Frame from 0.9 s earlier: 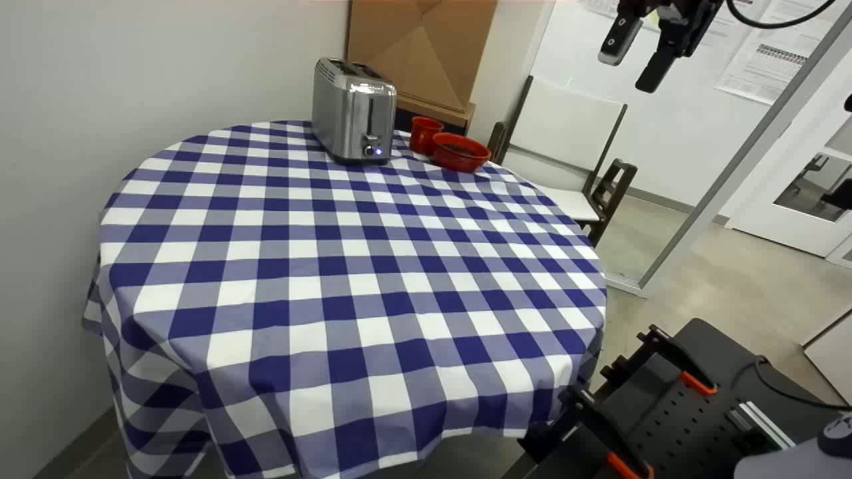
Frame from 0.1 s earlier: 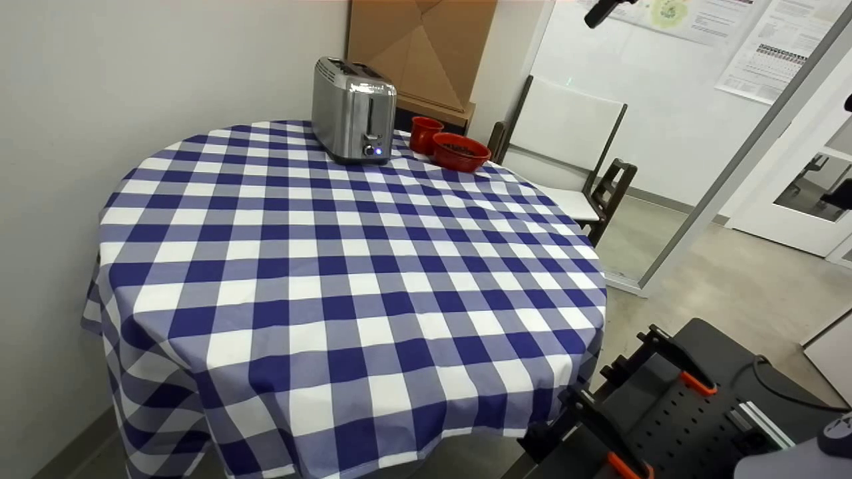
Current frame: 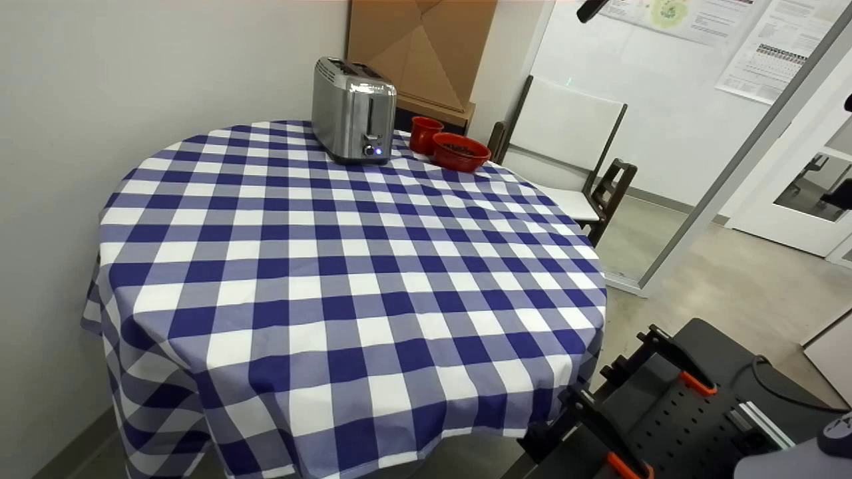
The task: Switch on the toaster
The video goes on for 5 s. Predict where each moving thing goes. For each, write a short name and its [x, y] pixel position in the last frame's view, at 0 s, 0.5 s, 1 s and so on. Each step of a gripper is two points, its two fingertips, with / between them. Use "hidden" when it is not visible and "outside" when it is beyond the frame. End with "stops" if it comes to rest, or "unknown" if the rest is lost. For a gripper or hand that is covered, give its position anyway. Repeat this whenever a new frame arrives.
gripper: [577, 20]/outside [519, 46]/[482, 37] [468, 90]/[433, 87] [449, 120]/[415, 119] [439, 140]/[406, 140] [425, 157]/[391, 155] [420, 166]/[387, 166] [412, 157]/[379, 155] [399, 143]/[365, 139] [400, 142]/[366, 138] [405, 155]/[371, 152]

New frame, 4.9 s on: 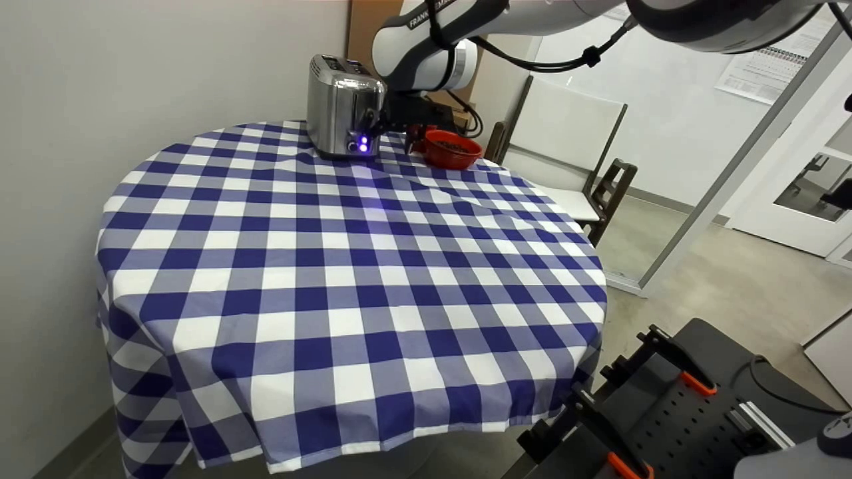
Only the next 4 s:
gripper: [404, 153]/[370, 151] [405, 158]/[372, 155] [403, 157]/[369, 153] [412, 167]/[379, 162] [397, 149]/[361, 140] [392, 91]/[351, 77] [423, 56]/[382, 42] [479, 48]/[438, 33] [546, 68]/[507, 52]

